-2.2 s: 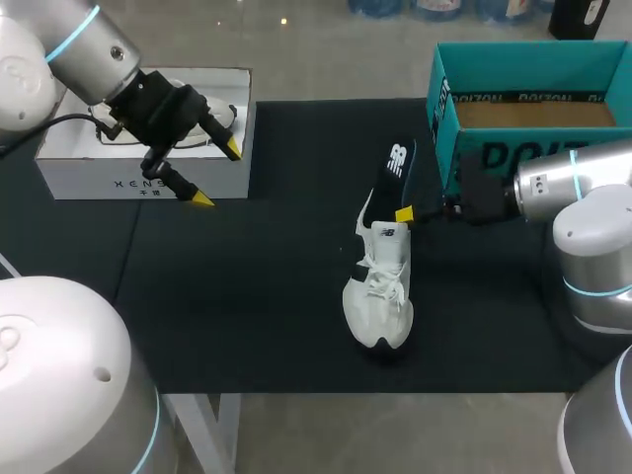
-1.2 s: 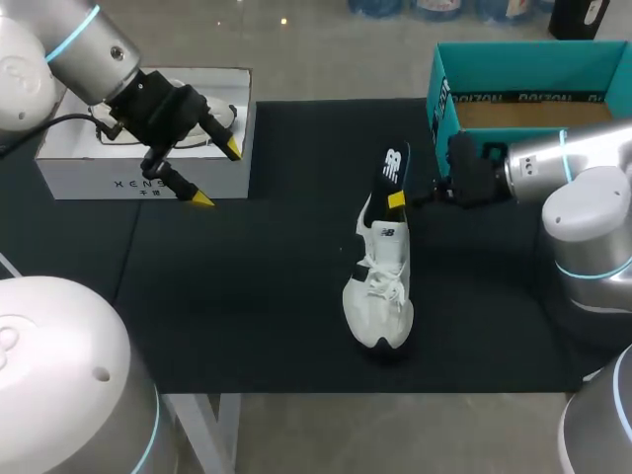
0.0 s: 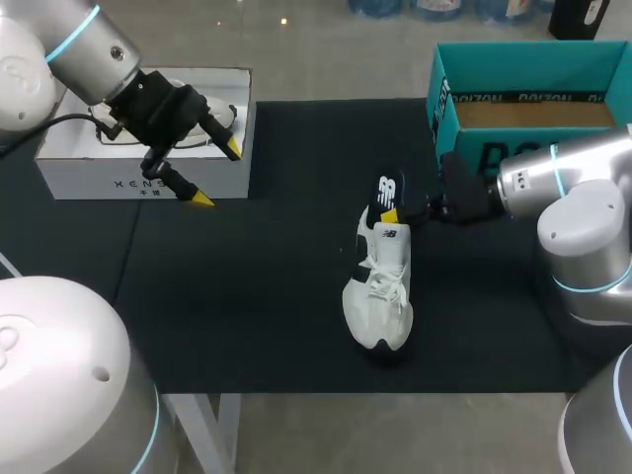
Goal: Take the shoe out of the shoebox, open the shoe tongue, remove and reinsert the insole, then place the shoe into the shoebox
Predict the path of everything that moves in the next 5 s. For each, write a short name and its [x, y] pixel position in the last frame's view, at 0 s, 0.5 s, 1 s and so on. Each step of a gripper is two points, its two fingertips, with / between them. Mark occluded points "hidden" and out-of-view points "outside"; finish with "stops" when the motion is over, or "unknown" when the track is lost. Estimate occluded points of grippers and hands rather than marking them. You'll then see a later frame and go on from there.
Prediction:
black insole: [383, 240] [383, 240] [382, 254] [382, 257] [381, 261] [381, 265] [381, 272] stops
robot's right gripper: [383, 225]/[389, 227] [383, 212]/[387, 213] [384, 229]/[385, 230] [382, 232]/[386, 234] [385, 218]/[389, 220] [385, 225]/[386, 225] [386, 241]/[386, 242] [380, 233]/[389, 236] [378, 215]/[401, 220] [397, 193]/[426, 204] [382, 179]/[421, 194]

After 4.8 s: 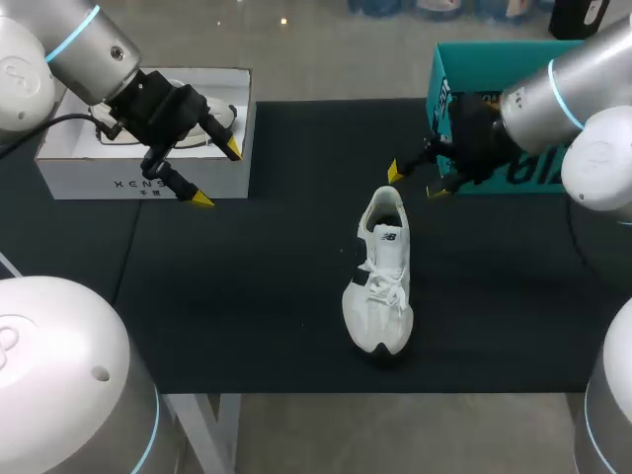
robot's right gripper: [392, 181]/[426, 194] [369, 193]/[414, 208] [376, 206]/[409, 210] [379, 215]/[380, 215] [375, 238]/[375, 238] [374, 245]/[374, 245] [384, 228]/[384, 228] [380, 244]/[380, 244] [382, 229]/[382, 229] [384, 245]/[384, 245] [374, 246]/[391, 247]

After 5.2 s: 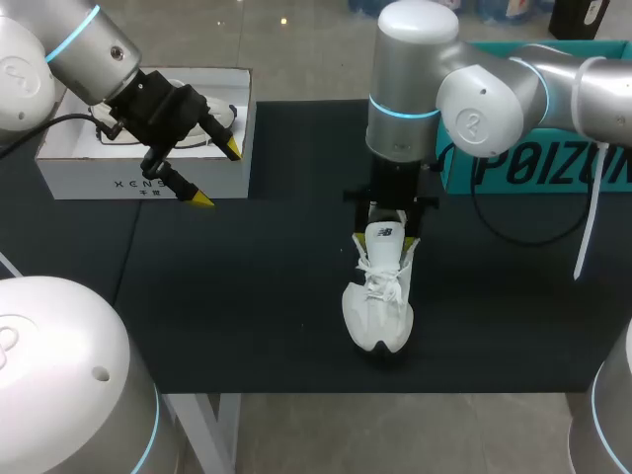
robot's right gripper: [366, 246]/[398, 249] [357, 233]/[405, 237] [364, 193]/[414, 195] [366, 243]/[396, 246] [385, 255]/[386, 255] [378, 235]/[378, 235] [362, 217]/[382, 212] [355, 214]/[391, 199] [393, 211]/[406, 185] [405, 216]/[394, 185] [392, 212]/[384, 179]

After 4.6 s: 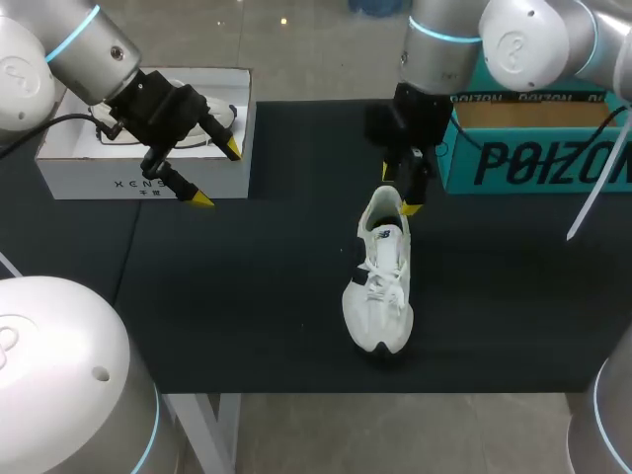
white sneaker: [379, 275] [379, 275] [379, 275] [379, 275] [379, 275] [379, 275] [381, 276] [385, 255] [397, 212] [408, 187] [428, 161]
black insole: [380, 276] [380, 276] [380, 276] [380, 276] [380, 276] [380, 276] [382, 276] [387, 257] [398, 215] [408, 190] [428, 164]
robot's right gripper: [406, 216]/[390, 185] [392, 212]/[387, 179] [387, 218]/[386, 185] [391, 215]/[392, 184] [386, 216]/[388, 186] [388, 213]/[390, 190] [385, 207]/[385, 204] [378, 193]/[378, 190] [398, 124]/[398, 120] [403, 111]/[403, 108] [429, 71]/[430, 67]

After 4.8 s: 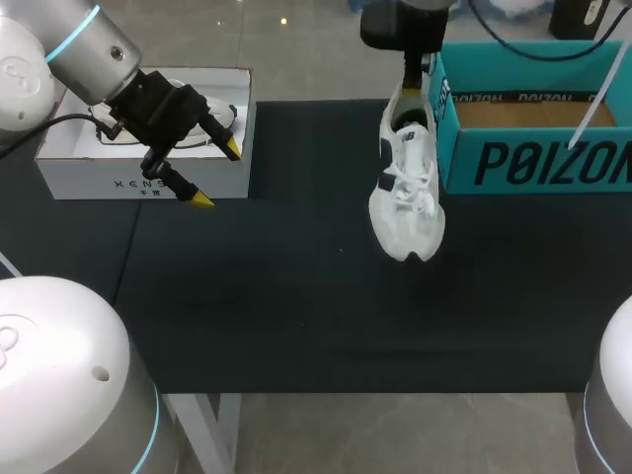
white sneaker: [408, 178] [459, 135] [498, 98] [499, 85] [538, 76] [561, 80] [559, 90] [555, 104] [550, 119] [545, 129] [541, 134]
black insole: [408, 181] [459, 140] [498, 105] [493, 96] hidden hidden hidden hidden hidden hidden hidden
robot's right gripper: [408, 98]/[408, 95] [479, 50]/[481, 47] [556, 37]/[560, 35] [556, 36]/[560, 34] [617, 36]/[621, 36] outside outside outside [622, 105]/[626, 105] [612, 126]/[615, 127] [607, 127]/[610, 128]

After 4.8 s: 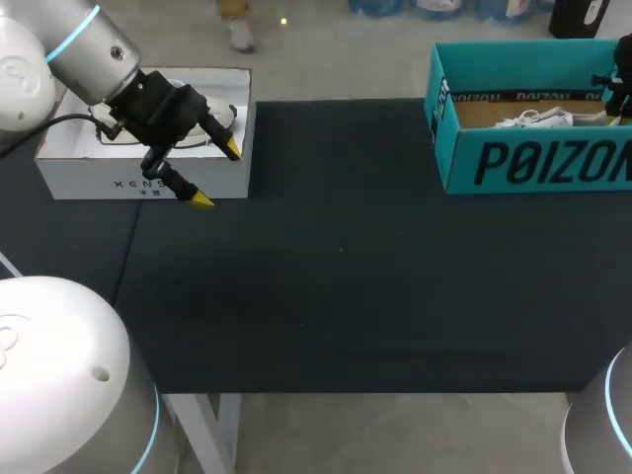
robot's left gripper: [235, 164]/[210, 205] [235, 164]/[210, 205] [235, 164]/[210, 205] [235, 164]/[210, 205] [235, 164]/[210, 205] [221, 153]/[192, 194] [150, 142]/[103, 168] [124, 138]/[73, 149] [125, 136]/[74, 147] [104, 115]/[54, 110] [88, 99]/[44, 93]
robot's right gripper: [609, 128]/[613, 128] [604, 128]/[608, 128] [593, 116]/[621, 117] [589, 90]/outside [587, 92]/outside stops

